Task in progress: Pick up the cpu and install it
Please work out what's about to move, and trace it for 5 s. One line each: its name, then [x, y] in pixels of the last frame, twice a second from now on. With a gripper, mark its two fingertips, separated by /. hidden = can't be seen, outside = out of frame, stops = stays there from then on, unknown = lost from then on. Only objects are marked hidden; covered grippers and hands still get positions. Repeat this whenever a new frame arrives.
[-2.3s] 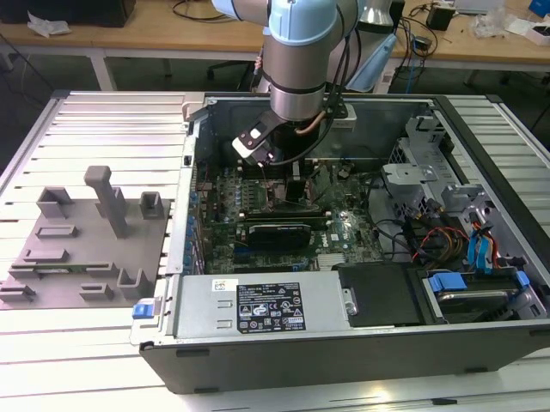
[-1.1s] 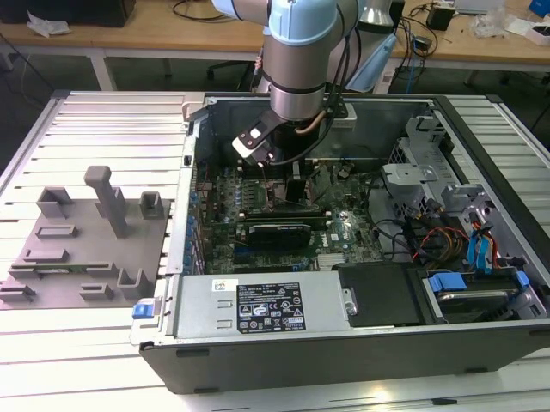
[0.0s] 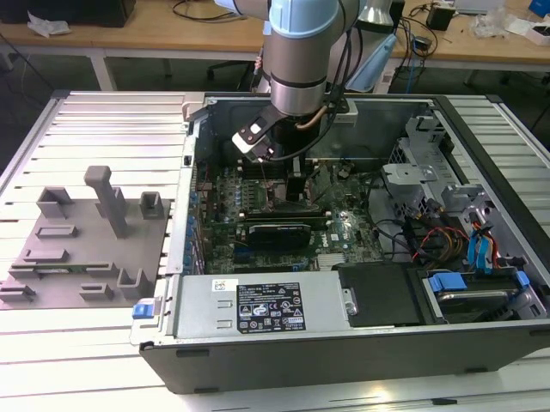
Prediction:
gripper: [291, 201]/[290, 184] [291, 196]/[290, 190] [290, 193]/[290, 192] [289, 193]/[289, 192] [289, 193]/[289, 193] [289, 194]/[289, 194] [289, 195]/[289, 195] [289, 195]/[289, 195] [289, 191]/[289, 191] [290, 184]/[290, 184] [292, 176]/[291, 175]

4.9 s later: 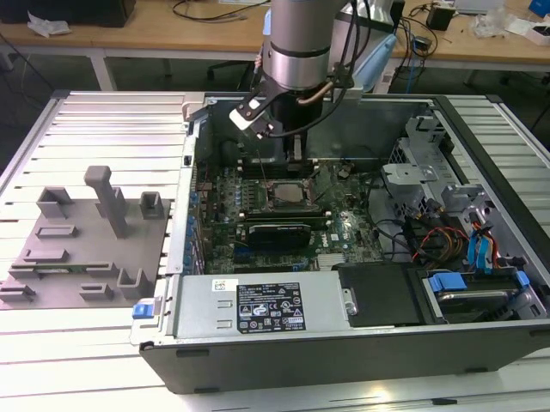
gripper: [291, 176]/[291, 176] [292, 173]/[292, 173] [292, 173]/[292, 173] [292, 173]/[292, 173] [292, 173]/[292, 172] [292, 172]/[292, 171] [292, 169]/[292, 169] [293, 167]/[293, 167] stops

